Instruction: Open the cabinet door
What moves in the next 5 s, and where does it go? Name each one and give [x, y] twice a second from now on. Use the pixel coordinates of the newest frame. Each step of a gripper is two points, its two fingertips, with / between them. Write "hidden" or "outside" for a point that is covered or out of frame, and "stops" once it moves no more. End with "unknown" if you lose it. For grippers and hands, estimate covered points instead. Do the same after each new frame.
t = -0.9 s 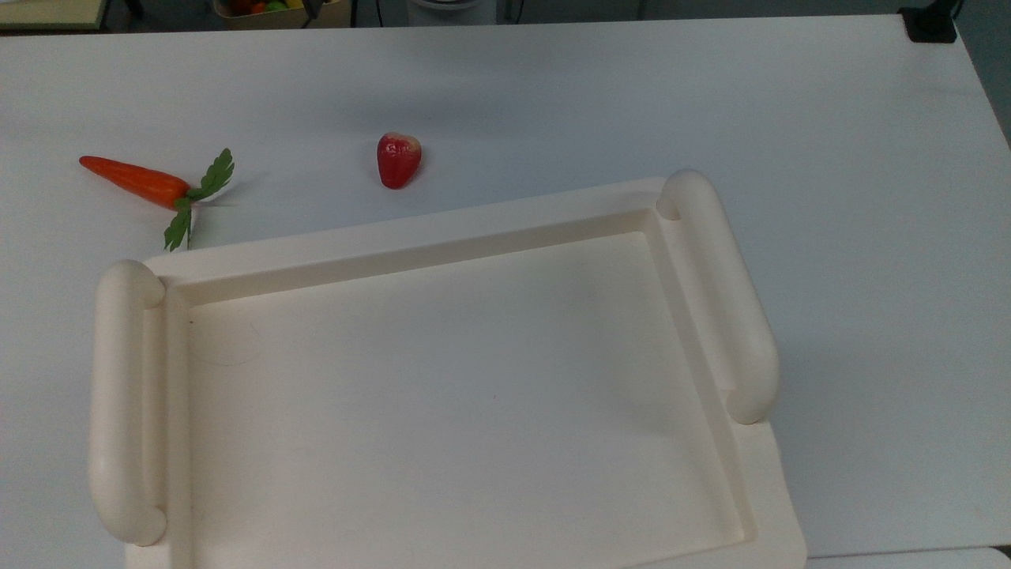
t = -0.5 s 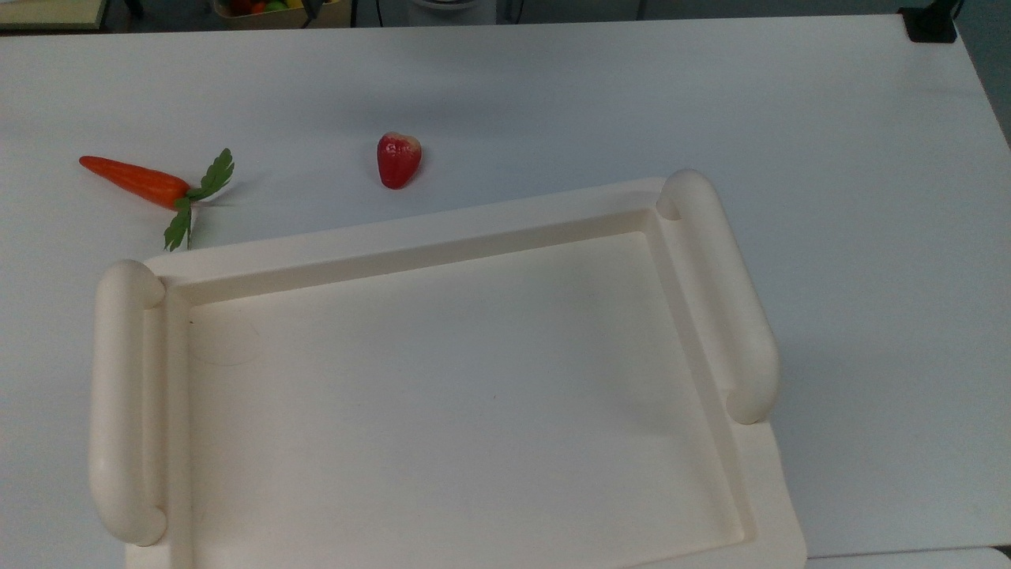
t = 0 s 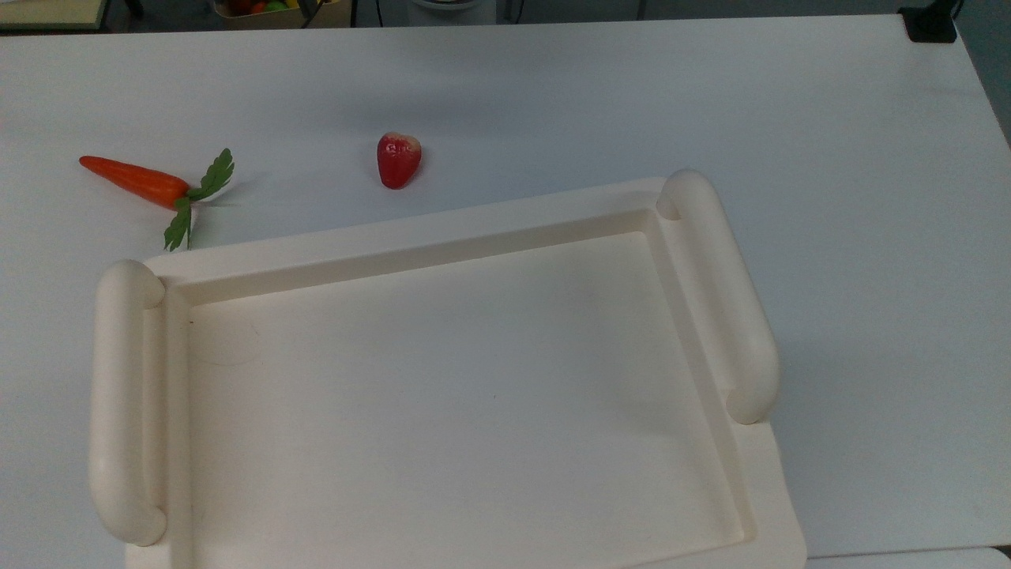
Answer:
gripper: [243, 24]/[320, 33] [235, 21]/[312, 31] [235, 21]/[311, 31] [239, 24]/[315, 34] [238, 33]/[315, 42] [253, 95]/[330, 100] [345, 211]/[436, 207] [413, 250]/[513, 241] [484, 250]/[584, 236] [518, 288]/[599, 277] [569, 288]/[589, 285]

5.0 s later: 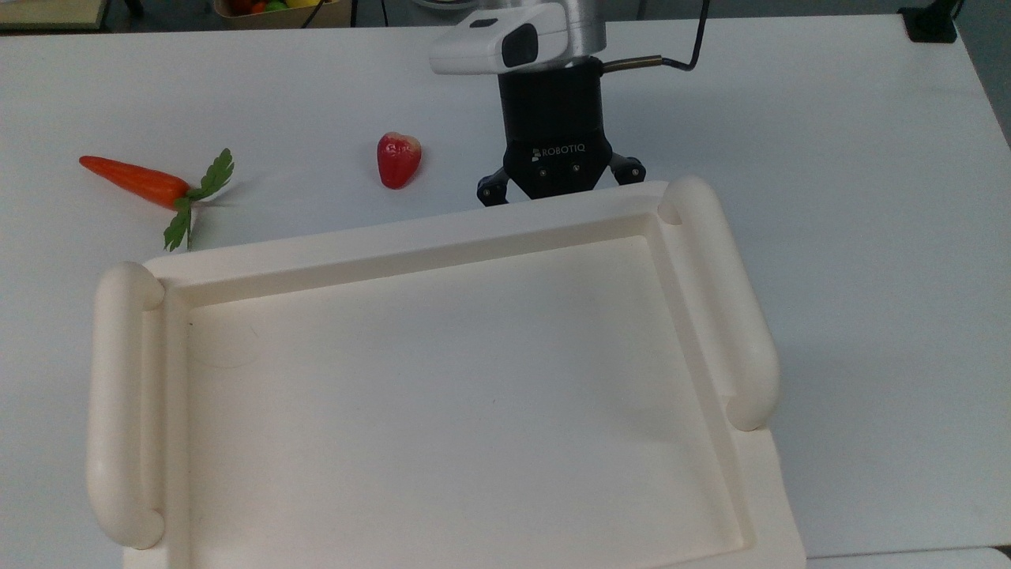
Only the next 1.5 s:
cream cabinet door: hidden hidden [439, 228] [345, 181]
gripper: [569, 288]/[589, 285] [567, 282]/[587, 279] [530, 216]/[549, 213] [360, 87]/[419, 87]

